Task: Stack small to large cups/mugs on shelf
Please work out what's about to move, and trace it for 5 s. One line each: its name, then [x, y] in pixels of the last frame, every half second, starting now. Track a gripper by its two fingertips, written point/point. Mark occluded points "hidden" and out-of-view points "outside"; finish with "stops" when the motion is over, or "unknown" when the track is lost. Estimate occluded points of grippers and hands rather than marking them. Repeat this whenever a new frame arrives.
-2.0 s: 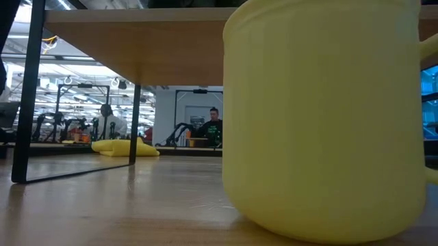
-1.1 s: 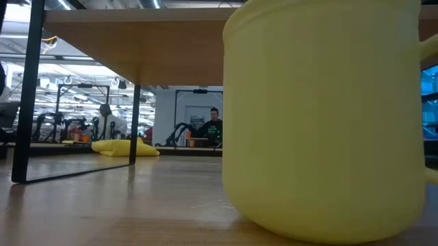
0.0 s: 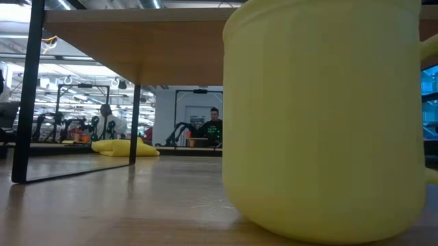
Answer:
left gripper: outside outside outside [133, 38]/[161, 34] [134, 41]/[161, 38] [137, 40]/[162, 37] [142, 35]/[159, 32] [146, 18]/[157, 17] outside outside outside

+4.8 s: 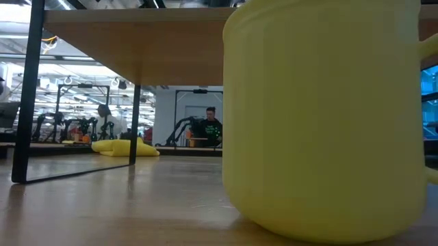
clear glass mug: [198, 3] [198, 4] [197, 4] [196, 4] [196, 4] [196, 4] [196, 4] [196, 4] [190, 4] [185, 3] [179, 3]

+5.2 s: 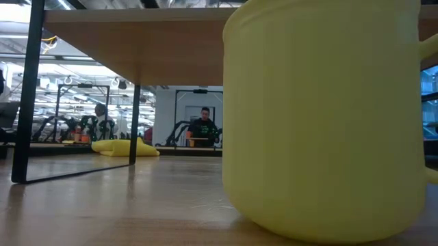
clear glass mug: [178, 1] hidden hidden hidden [36, 83] [28, 111] [23, 126] [24, 126] [26, 127] [25, 130] [25, 132]
left gripper: outside outside outside outside [53, 77]/[59, 75] [43, 102]/[49, 100] [38, 118]/[44, 117] [41, 117]/[47, 116] stops

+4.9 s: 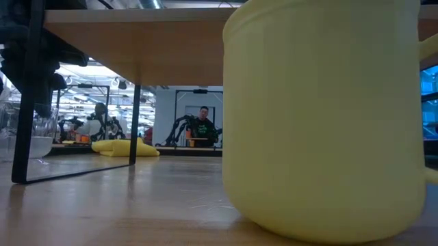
yellow mug: [326, 115] [332, 115] [346, 95] [322, 14] hidden hidden hidden [139, 4] [152, 37] [147, 87] [134, 118]
clear glass mug: [25, 132] [25, 132] [25, 132] [25, 132] [25, 132] [25, 132] [25, 132] [30, 131] [39, 131] stops
left gripper: [41, 117]/[49, 116] [41, 117]/[49, 116] [41, 117]/[49, 116] [41, 117]/[49, 116] [41, 117]/[48, 116] [40, 117]/[47, 117] [40, 118]/[47, 117] [47, 113]/[53, 112] [56, 108]/[62, 106] [56, 104]/[62, 103] [63, 77]/[75, 69]
right gripper: outside [355, 1]/[332, 16] [355, 5]/[344, 12] outside outside outside outside outside outside [153, 74]/[158, 74] [143, 84]/[151, 86]

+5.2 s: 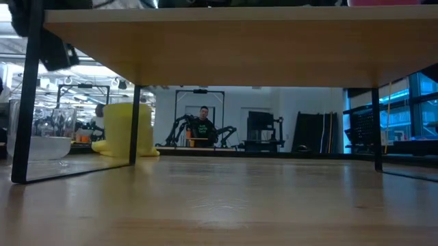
yellow mug: [128, 128] [125, 136] stops
pale pink cup: hidden hidden hidden hidden hidden hidden hidden hidden hidden [256, 1] [267, 1]
left gripper: [67, 60]/[83, 48] [41, 20]/[60, 8] outside outside outside outside outside outside outside outside outside
right gripper: [139, 82]/[149, 85] [156, 38]/[174, 41] outside outside outside outside outside outside outside outside outside

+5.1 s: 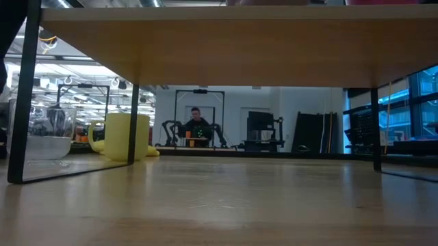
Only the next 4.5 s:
pale pink cup: [270, 1] [279, 1] [271, 1] [269, 1] [267, 1] [265, 1] [265, 1] [267, 1] [272, 1] [276, 1]

